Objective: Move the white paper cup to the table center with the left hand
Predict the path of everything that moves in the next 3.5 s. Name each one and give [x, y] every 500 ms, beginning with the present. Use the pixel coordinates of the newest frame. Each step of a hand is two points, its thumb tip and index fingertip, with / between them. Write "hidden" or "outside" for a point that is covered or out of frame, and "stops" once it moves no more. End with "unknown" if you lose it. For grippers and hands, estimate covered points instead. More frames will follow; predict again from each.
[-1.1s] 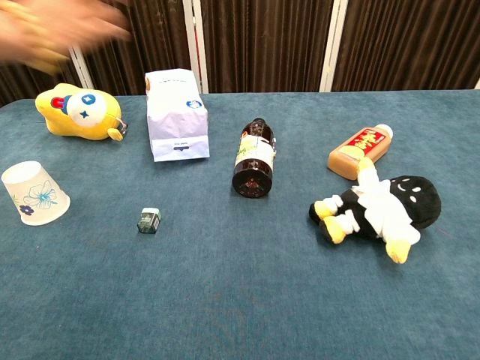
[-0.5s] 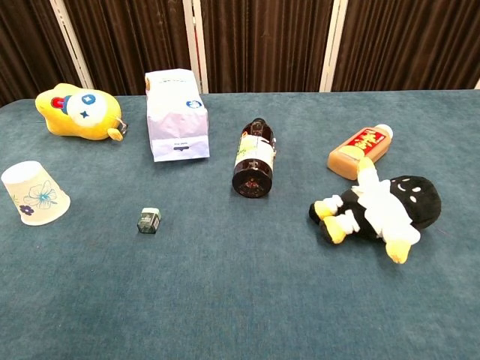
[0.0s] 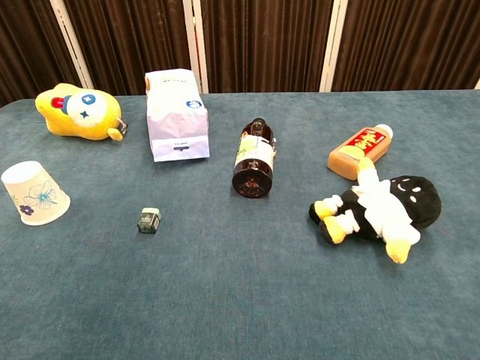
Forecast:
white floral paper cup: [35, 193] [35, 193] [37, 192] [57, 182] [126, 182] [156, 209] stops
left robot hand: outside [7, 190]/[29, 130] [18, 189]/[29, 154] [39, 180]/[48, 149] [107, 180]/[117, 146] [138, 210]/[151, 170] [98, 204]/[125, 131] outside

